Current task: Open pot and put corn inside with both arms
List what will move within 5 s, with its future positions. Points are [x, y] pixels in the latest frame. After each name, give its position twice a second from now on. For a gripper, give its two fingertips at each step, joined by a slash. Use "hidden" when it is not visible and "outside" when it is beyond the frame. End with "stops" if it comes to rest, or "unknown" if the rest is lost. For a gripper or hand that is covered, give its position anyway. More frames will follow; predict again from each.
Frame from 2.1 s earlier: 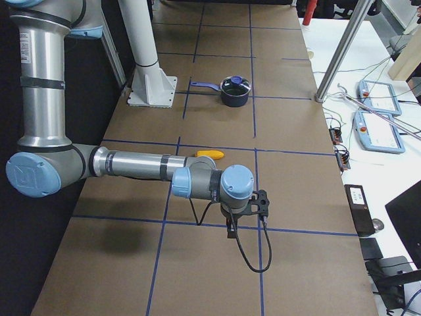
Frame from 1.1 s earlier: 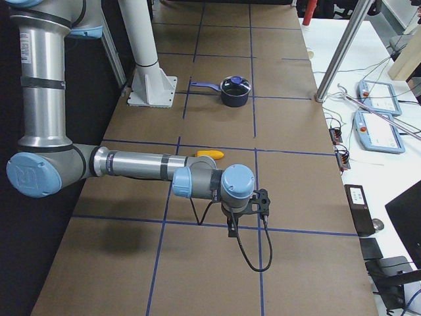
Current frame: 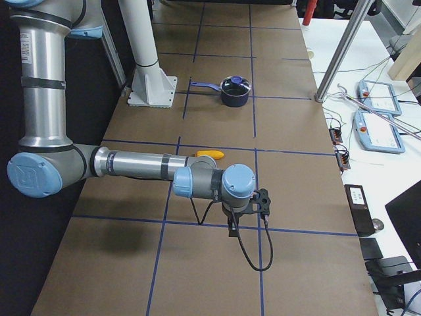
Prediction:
robot's left gripper: outside [234, 4]/[233, 10] [231, 24]/[231, 32] [229, 46]/[230, 54] [233, 58]/[234, 67] [235, 70]/[237, 79] [234, 72]/[236, 81] [233, 74]/[235, 83] [234, 76]/[236, 85] stops
robot's right gripper: [232, 206]/[232, 230] [233, 204]/[233, 229] [234, 202]/[235, 226] [236, 199]/[237, 223] stops

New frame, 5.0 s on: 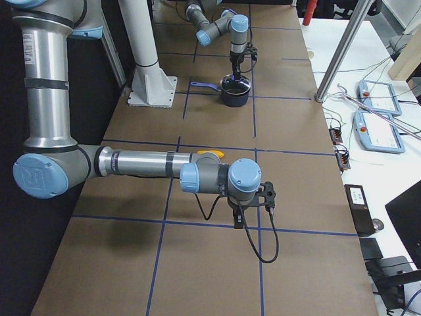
glass lid with blue knob: [236, 84] [235, 74] [234, 65] [233, 56] [233, 60] [233, 63] [230, 64] stops
robot's left gripper: [234, 78]/[236, 84] [233, 72]/[234, 78] [234, 62]/[235, 68] [232, 50]/[233, 55] [231, 53]/[232, 58] [232, 58]/[233, 62] [229, 59]/[230, 64] [227, 59]/[228, 64] [226, 57]/[227, 64] [225, 54]/[226, 61] [222, 46]/[224, 54]
robot's right gripper: [237, 198]/[237, 222] [237, 197]/[238, 221] [238, 193]/[240, 217] [239, 188]/[241, 212] [241, 167]/[241, 189] [242, 150]/[240, 169] [239, 143]/[237, 162] [237, 141]/[235, 158] [236, 141]/[234, 158] [231, 141]/[229, 158] [222, 141]/[221, 156]

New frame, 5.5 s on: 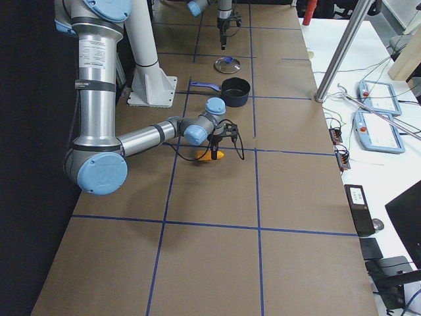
yellow corn cob: [210, 155] [211, 154] [211, 153] [215, 149] [226, 132] [237, 115] [239, 100] [238, 85] [236, 86] [235, 89] [234, 92]
robot's left gripper: [222, 42]/[223, 49] [221, 41]/[222, 48] [221, 40]/[222, 47] [223, 35]/[225, 42] [229, 30]/[229, 37] [232, 25]/[232, 32] [238, 17]/[236, 25] [242, 10]/[240, 18] [243, 9]/[240, 16] stops
robot's right gripper: [215, 144]/[214, 159] [210, 149]/[209, 163] [209, 154]/[208, 162] [211, 149]/[211, 155] [226, 136]/[226, 142] [239, 104]/[239, 110] [241, 89]/[240, 94] [238, 83]/[236, 87] [235, 83]/[234, 87] [237, 83]/[236, 88] [237, 77]/[235, 88]

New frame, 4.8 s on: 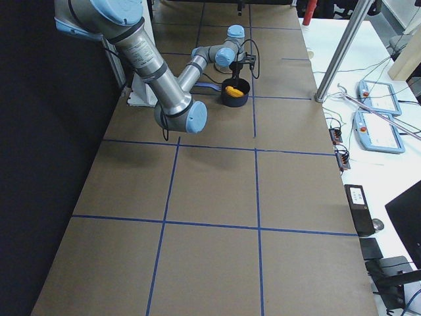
robot's left gripper: [242, 8]/[239, 15] [243, 4]/[241, 11] outside/[238, 2] outside/[234, 1] outside stops
robot's right gripper: [237, 79]/[235, 89] [239, 74]/[237, 86] [246, 84]/[245, 97] [254, 103]/[256, 117] [258, 123]/[261, 139] [259, 147]/[262, 166] [249, 180]/[252, 202] [238, 197]/[239, 220] [232, 207]/[233, 231] [235, 209]/[236, 233] [236, 208]/[237, 233]

